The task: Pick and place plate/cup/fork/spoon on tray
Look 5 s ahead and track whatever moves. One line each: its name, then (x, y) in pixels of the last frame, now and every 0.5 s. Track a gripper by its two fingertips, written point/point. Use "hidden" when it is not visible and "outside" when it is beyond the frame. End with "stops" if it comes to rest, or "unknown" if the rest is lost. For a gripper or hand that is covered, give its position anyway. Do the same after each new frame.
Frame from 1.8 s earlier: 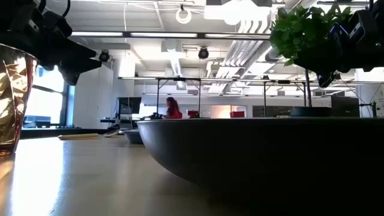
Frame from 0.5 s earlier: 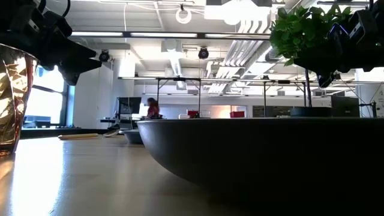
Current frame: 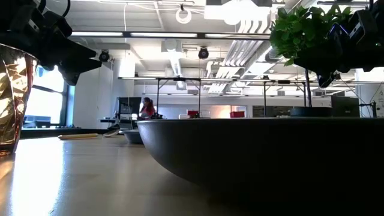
robot's left gripper: (101, 64)/(96, 56) (101, 64)/(96, 56) (101, 64)/(96, 56) (101, 67)/(98, 54) (103, 65)/(102, 53) (107, 51)/(104, 36) (114, 15)/outside (148, 6)/outside (179, 28)/(184, 14) (193, 62)/(200, 50) (205, 86)/(213, 74)

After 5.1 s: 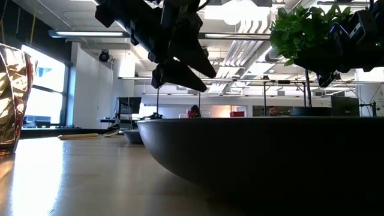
black plate: (278, 157) (278, 157) (278, 157) (278, 157) (278, 157) (272, 129) (276, 103) (277, 86) (248, 101) (219, 116) (209, 123)
robot's left gripper: (206, 90)/(214, 78) (202, 113)/(210, 103) (202, 123)/(211, 112) (202, 128)/(210, 118) (200, 145)/(210, 135) (206, 153)/(210, 149) (225, 127)/(225, 127) (217, 101)/(217, 101) (192, 108)/(192, 108) (178, 117)/(178, 117) (172, 121)/(172, 121)

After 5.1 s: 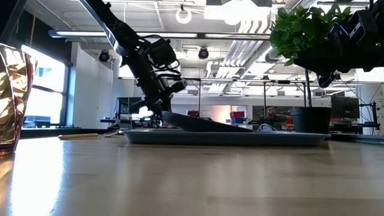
black plate: (208, 124) (209, 124) (211, 127) (213, 129) stops
robot's left gripper: (172, 121)/(172, 121) (172, 122)/(172, 122) (175, 129)/(175, 129) (173, 130)/(176, 128) (172, 130)/(178, 128) (170, 122)/(175, 119) (174, 94)/(179, 90) (177, 52)/(181, 47) (175, 52)/(178, 47) (176, 51)/(179, 45) (177, 49)/(180, 43)
robot's right gripper: (297, 57)/(294, 62) (297, 57)/(294, 62) (297, 57)/(294, 62) (297, 57)/(294, 62) (297, 57)/(294, 62) (297, 57)/(294, 62) (296, 55)/(295, 62) (299, 35)/(297, 43) outside (330, 20)/(334, 29) (370, 40)/(378, 47)

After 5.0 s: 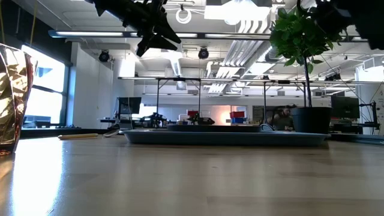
fork with pale handle: hidden hidden hidden hidden hidden hidden hidden (371, 118) (335, 110) (276, 97) (256, 75)
robot's right gripper: (370, 40)/(378, 47) outside outside outside outside outside outside outside (333, 95)/(333, 95) (261, 85)/(261, 85) (246, 69)/(246, 69)

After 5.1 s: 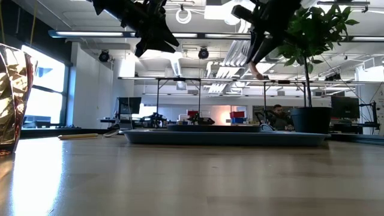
fork with pale handle: (254, 70) (266, 85) (273, 112) (274, 128) (274, 135) stops
robot's left gripper: (175, 52)/(178, 46) (175, 52)/(178, 47) (174, 53)/(177, 49) (173, 55)/(176, 50) (173, 55)/(176, 50) (173, 55)/(176, 50) (173, 55)/(176, 50) (173, 55)/(176, 50) (173, 55)/(176, 50) (165, 63)/(168, 59) (140, 81)/(145, 78)
robot's right gripper: (249, 64)/(249, 64) (263, 82)/(263, 82) (270, 113)/(270, 113) (271, 130)/(271, 130) (273, 139)/(273, 139) (271, 139)/(275, 139) (271, 140)/(275, 139) (273, 139)/(278, 138) (271, 136)/(276, 135) (266, 120)/(271, 119) (259, 95)/(263, 95)

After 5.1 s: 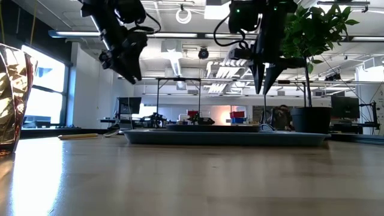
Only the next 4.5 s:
spoon with wooden handle: (89, 136) (89, 136) (89, 136) (89, 136) (88, 136) (90, 131) (101, 110) (124, 61) (137, 40) (149, 19)
robot's left gripper: (135, 83)/(140, 80) (93, 105)/(102, 104) (85, 123)/(94, 122) (80, 134)/(90, 134) (81, 139)/(86, 139) (84, 135)/(86, 135) (99, 112)/(102, 111) (124, 65)/(126, 63) (135, 31)/(137, 28) (149, 23)/(151, 20)
robot's right gripper: (258, 94)/(263, 95) (258, 94)/(262, 94) (257, 94)/(261, 94) (257, 94)/(261, 94) (257, 94)/(261, 94) (257, 94)/(261, 94) (253, 93)/(258, 94) (251, 92)/(255, 93) (251, 92)/(255, 93) (256, 93)/(260, 94)

